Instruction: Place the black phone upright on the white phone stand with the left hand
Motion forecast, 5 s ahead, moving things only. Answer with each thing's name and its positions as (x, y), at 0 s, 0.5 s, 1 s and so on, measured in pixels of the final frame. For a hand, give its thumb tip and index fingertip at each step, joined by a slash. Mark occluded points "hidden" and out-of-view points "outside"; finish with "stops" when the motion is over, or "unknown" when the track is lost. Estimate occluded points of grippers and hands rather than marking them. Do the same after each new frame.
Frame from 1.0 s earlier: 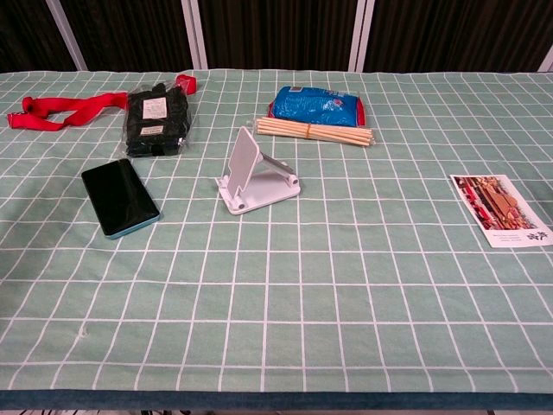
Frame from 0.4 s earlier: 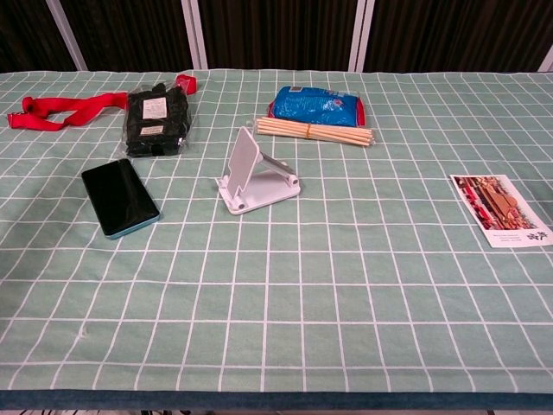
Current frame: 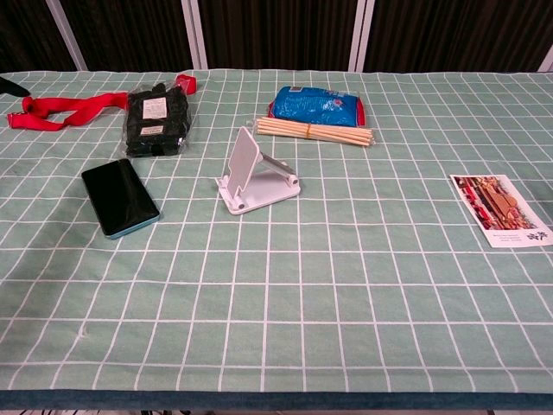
black phone with blue edges: (120, 198) (120, 198) (120, 198) (120, 198) (118, 199) (117, 200) (118, 190) (139, 153) (177, 127) (201, 111) (215, 120)
black packet with white labels: (156, 121) (156, 121) (156, 121) (156, 121) (156, 121) (156, 121) (158, 119) (168, 119) stops
left robot hand: (0, 154)/(29, 93) (44, 190)/(99, 138) (75, 215)/(138, 165) (89, 219)/(147, 177) (92, 218)/(149, 179) (94, 218)/(145, 184) (94, 208)/(143, 173) (120, 176)/(157, 131) (169, 159)/(188, 112) (206, 137)/(207, 99) (223, 137)/(214, 105)

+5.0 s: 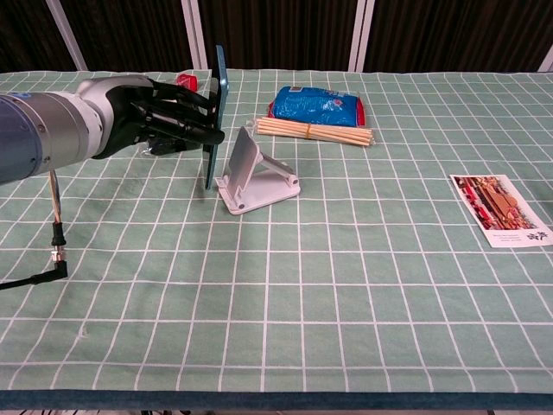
black phone with blue edges: (215, 120) (234, 126) (236, 131) (232, 132) (237, 134) (238, 137) (239, 140) (242, 140) (249, 136) stops
left robot hand: (223, 137)/(214, 105) (242, 137)/(232, 112) (244, 139)/(233, 117) (240, 142)/(229, 119) (245, 143)/(235, 120) (245, 147)/(236, 124) (246, 151)/(239, 127) (242, 160)/(241, 133) (233, 158)/(226, 124) (191, 163)/(189, 109) (137, 164)/(144, 90)

